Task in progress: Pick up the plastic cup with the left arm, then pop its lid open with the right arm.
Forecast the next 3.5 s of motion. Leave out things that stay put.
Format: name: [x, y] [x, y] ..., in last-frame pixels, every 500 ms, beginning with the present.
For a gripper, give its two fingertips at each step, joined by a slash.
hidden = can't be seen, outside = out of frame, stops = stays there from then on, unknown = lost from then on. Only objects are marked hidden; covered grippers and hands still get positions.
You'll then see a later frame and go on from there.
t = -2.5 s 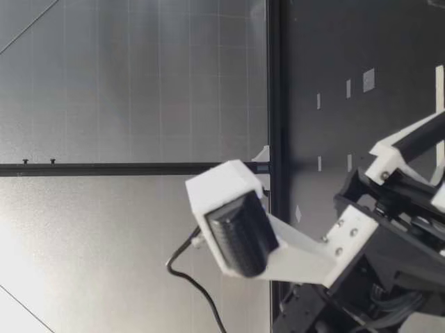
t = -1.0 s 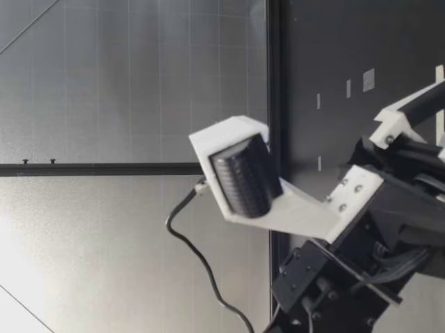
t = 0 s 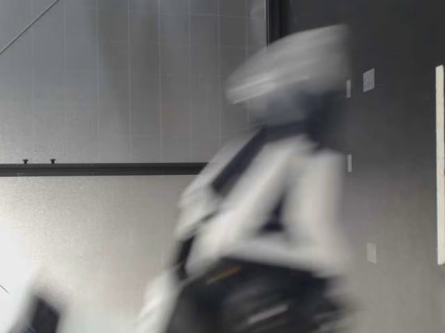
translucent plastic cup: [292, 78] [142, 152] [160, 149] [174, 146] [183, 142] [191, 138] stops
clear plastic lid: [280, 64] [124, 146] [108, 185] [99, 208] hidden hidden hidden hidden
right gripper: [318, 93]/[288, 96] [164, 151]/[159, 158] [183, 142]/[174, 149] [197, 137]/[186, 144] [207, 134]/[195, 142] [216, 131]/[203, 139] stops
left gripper: outside [118, 21]/[209, 41] [88, 68]/[126, 76] [59, 65]/[67, 66] [70, 17]/[81, 18] [112, 15]/[123, 15] stops

